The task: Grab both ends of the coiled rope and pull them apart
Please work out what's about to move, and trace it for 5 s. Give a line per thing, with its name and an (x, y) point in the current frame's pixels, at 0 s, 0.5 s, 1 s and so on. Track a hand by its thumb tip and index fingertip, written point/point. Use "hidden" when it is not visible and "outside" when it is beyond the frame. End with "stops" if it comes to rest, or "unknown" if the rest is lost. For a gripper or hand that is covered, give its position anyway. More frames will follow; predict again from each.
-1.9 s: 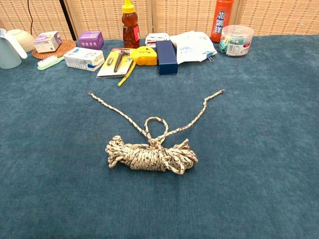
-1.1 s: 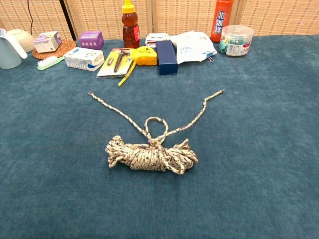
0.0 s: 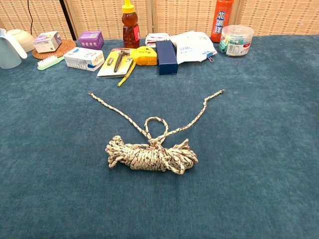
right robot hand: outside (294, 53)/(282, 40) (258, 64)/(249, 57) (232, 77)/(225, 73) (218, 85)/(212, 82) (210, 92)/(205, 89) (209, 97)/(205, 94) (208, 100)/(206, 98) (208, 101)/(207, 100) (207, 101)/(206, 99) (206, 97)/(206, 95)

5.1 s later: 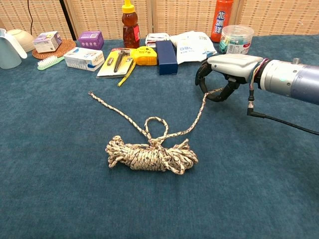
coiled beige speckled rope: (153, 148) (154, 147) (155, 147) (156, 146) (157, 145) (158, 145) (158, 145) (159, 145) (159, 145) (159, 143) (156, 135)
left robot hand: outside outside (50, 97)/(64, 88) (69, 100)/(81, 92) (96, 107)/(106, 100) (113, 112)/(122, 106) (120, 114)/(126, 109) (122, 114)/(125, 111) (122, 114)/(124, 112) (114, 107)/(115, 104) (77, 80)/(78, 78)
right robot hand: (206, 96)/(206, 94) (218, 86)/(218, 84) (231, 82)/(231, 80) (238, 80)/(239, 78) (244, 80)/(245, 78) (248, 80)/(249, 78) (250, 82)/(251, 79) (251, 82)/(252, 79) (252, 81)/(253, 79) (256, 77)/(257, 75) (276, 62)/(277, 60)

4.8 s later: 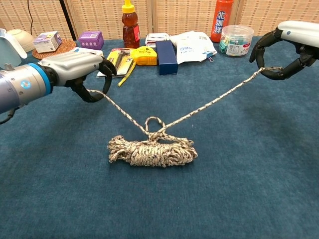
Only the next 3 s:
coiled beige speckled rope: (159, 140) (153, 127) (148, 127) (147, 126) (147, 127) (145, 130) (145, 130)
left robot hand: (103, 96)/(104, 93) (38, 57)/(39, 54) outside (1, 39)/(2, 35) (45, 46)/(54, 36) (61, 61)/(67, 19) outside
right robot hand: (261, 71)/(262, 69) (299, 49)/(301, 46) outside (312, 35)/(314, 32) (277, 43)/(267, 35) (272, 55)/(265, 11) outside

